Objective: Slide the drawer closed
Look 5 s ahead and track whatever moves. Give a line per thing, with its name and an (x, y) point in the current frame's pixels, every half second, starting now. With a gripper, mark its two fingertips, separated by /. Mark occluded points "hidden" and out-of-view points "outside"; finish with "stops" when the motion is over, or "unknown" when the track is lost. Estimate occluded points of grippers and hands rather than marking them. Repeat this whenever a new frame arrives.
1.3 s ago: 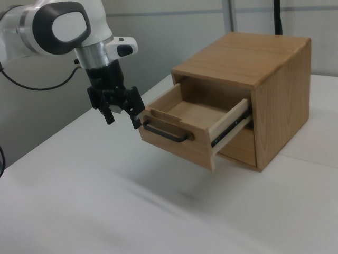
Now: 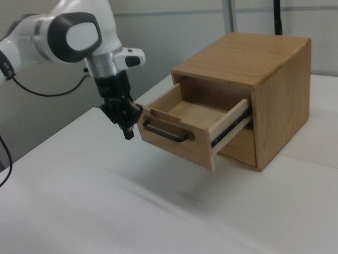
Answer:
wooden drawer with black handle: (190, 124) (195, 121) (200, 118) (205, 113) (213, 103) (214, 101) stops
gripper: (131, 138)/(131, 138) (153, 140)/(153, 140) (158, 133)/(158, 133) (177, 119)/(177, 119) (197, 106)/(197, 106) (207, 105)/(207, 105) (205, 107)/(205, 107) (185, 112)/(185, 112) (149, 115)/(149, 115) (144, 121)/(133, 118) (152, 121)/(129, 117)

